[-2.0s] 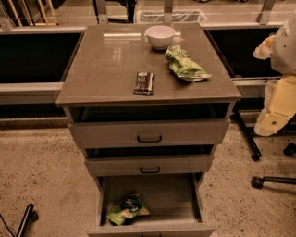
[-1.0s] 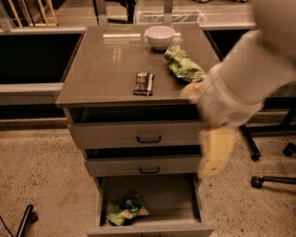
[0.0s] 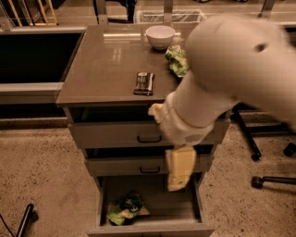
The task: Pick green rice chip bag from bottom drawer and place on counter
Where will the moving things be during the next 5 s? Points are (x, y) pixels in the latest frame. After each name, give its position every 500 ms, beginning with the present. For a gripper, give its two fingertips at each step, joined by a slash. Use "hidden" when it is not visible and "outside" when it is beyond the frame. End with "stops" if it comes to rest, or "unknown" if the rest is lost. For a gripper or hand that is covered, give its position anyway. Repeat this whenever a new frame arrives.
robot gripper with yellow fingers: (149, 112)/(175, 189) (127, 148)/(153, 212) (119, 159)/(144, 219) (111, 158)/(134, 217) (92, 157)/(112, 212) (81, 167)/(102, 217) (77, 189)/(102, 233) (80, 192)/(105, 235) (104, 195)/(126, 235) (128, 198)/(145, 235) (139, 194)/(152, 235)

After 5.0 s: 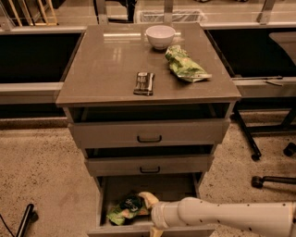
green rice chip bag: (128, 209) (128, 209) (128, 209) (128, 209) (128, 209) (127, 209) (127, 209) (126, 210) (124, 209) (122, 209) (117, 212)
robot gripper with yellow fingers: (139, 194)/(152, 235) (143, 190)/(150, 235) (142, 190)/(148, 230) (141, 190)/(145, 222) (139, 191)/(141, 222) (136, 192)/(139, 223) (135, 193)/(137, 223) (132, 197)/(135, 221) (128, 202)/(133, 216) (127, 202)/(131, 213) (126, 203)/(128, 209)

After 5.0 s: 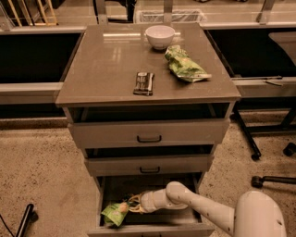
green rice chip bag: (117, 212) (109, 208) (107, 200) (110, 186) (109, 179) (105, 171) (94, 150) (83, 121) (74, 93) (82, 76) (86, 65)
robot gripper with yellow fingers: (126, 203)/(128, 209) (118, 197)/(120, 205) (116, 188)/(118, 196) (118, 174)/(121, 180) (117, 167)/(120, 173) (110, 157)/(113, 163) (97, 136)/(101, 142) (85, 106)/(91, 111) (76, 76)/(82, 81) (85, 61)/(89, 67) (90, 51)/(93, 58)

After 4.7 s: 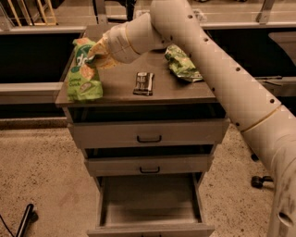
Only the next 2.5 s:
green rice chip bag: (85, 71) (87, 63) (92, 68) (95, 76) stops
robot gripper with yellow fingers: (88, 56)/(92, 62) (91, 49)/(94, 56) (89, 44)/(99, 59) (84, 33)/(108, 70) (88, 13)/(122, 58) (95, 0)/(130, 41)

